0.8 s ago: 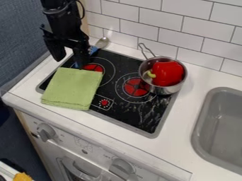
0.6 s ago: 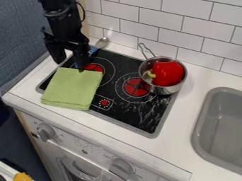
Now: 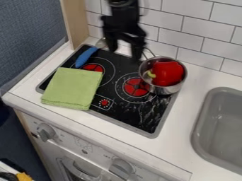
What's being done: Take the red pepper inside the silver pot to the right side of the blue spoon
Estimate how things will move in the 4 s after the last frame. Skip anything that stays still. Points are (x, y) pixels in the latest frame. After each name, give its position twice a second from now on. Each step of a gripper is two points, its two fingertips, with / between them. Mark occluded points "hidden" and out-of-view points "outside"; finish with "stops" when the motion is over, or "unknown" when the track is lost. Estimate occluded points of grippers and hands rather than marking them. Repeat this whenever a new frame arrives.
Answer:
red bell pepper: (167, 73) (167, 73) (167, 73) (166, 74) (162, 64) (140, 50) (108, 44) (106, 56) (108, 58)
black robot gripper: (113, 52)/(136, 61) (147, 60)/(167, 71) (153, 65)/(171, 74) (154, 67)/(172, 76) (151, 58)/(168, 65) (129, 44)/(146, 50) (97, 39)/(115, 44) (96, 51)/(113, 56) (95, 55)/(115, 59)

